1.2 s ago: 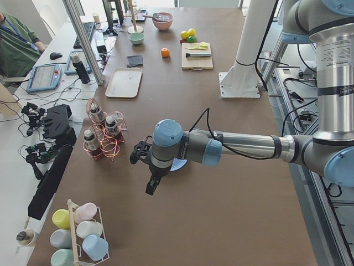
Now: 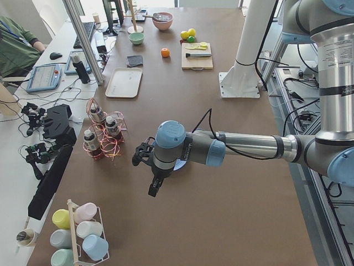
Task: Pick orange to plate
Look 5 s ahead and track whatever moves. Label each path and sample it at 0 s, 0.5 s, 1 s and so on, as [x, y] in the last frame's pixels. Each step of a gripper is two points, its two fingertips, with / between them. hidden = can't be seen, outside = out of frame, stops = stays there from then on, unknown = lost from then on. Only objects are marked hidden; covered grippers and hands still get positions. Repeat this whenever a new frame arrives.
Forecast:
robot's left gripper: [154, 194]/[163, 175] [154, 193]/[163, 175] [154, 193]/[163, 175] [154, 193]/[163, 175] [154, 194]/[163, 176] [155, 195]/[164, 176] [155, 195]/[164, 177] [154, 195]/[163, 176] [144, 182]/[155, 165] [143, 177]/[152, 159] [151, 173]/[157, 156]
robot's right gripper: outside outside outside outside outside outside outside outside outside outside [166, 5]/[167, 1]

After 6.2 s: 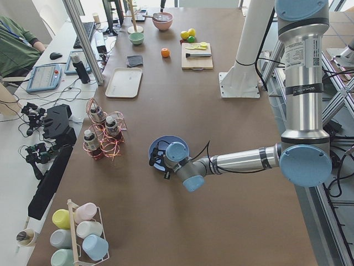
blue plate: [169, 154] [170, 144] [170, 133] [166, 103] [167, 87] [170, 81] [173, 82] [176, 82] stops
robot's left gripper: [166, 175]/[169, 165] [171, 170]/[171, 169] [165, 151]/[166, 150] [162, 122]/[162, 121] [166, 100]/[166, 99] [168, 91]/[168, 90] [175, 90]/[175, 89] [176, 94]/[176, 93] [176, 96]/[177, 89] [176, 96]/[177, 85] [165, 103]/[168, 92]
robot's right gripper: [162, 14]/[164, 10] [162, 14]/[164, 10] [161, 15]/[162, 11] [159, 24]/[160, 20] [160, 37]/[161, 32] [160, 51]/[160, 45] [161, 54]/[162, 48] [163, 55]/[163, 49] [165, 57]/[165, 51] [163, 56]/[164, 51] [161, 56]/[162, 51]

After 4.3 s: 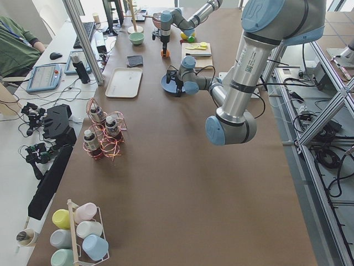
orange fruit: [165, 53] [164, 53] [167, 58] [175, 68] [176, 74] [177, 80] stops
robot's left gripper: [176, 97]/[177, 86] [171, 97]/[173, 86] [156, 112]/[161, 101] [150, 128]/[154, 117] [149, 143]/[152, 130] [145, 153]/[149, 139] [146, 156]/[150, 142] [147, 157]/[152, 142] [146, 177]/[153, 161] [145, 193]/[154, 175] [149, 187]/[157, 168]
robot's right gripper: [165, 58]/[165, 52] [161, 54]/[162, 49] [165, 62]/[166, 57] [175, 74]/[175, 69] [177, 81]/[177, 76] [176, 85]/[176, 79] [176, 86]/[176, 79] [174, 75]/[175, 67] [169, 47]/[171, 40] [164, 24]/[165, 17] [166, 8]/[167, 2]

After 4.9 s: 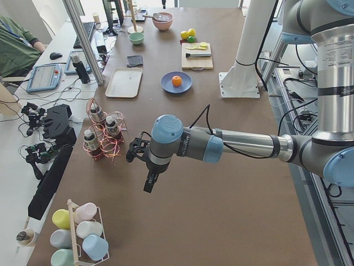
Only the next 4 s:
robot's right gripper: [165, 11]/[166, 5] [170, 2]/outside [174, 2]/outside stops

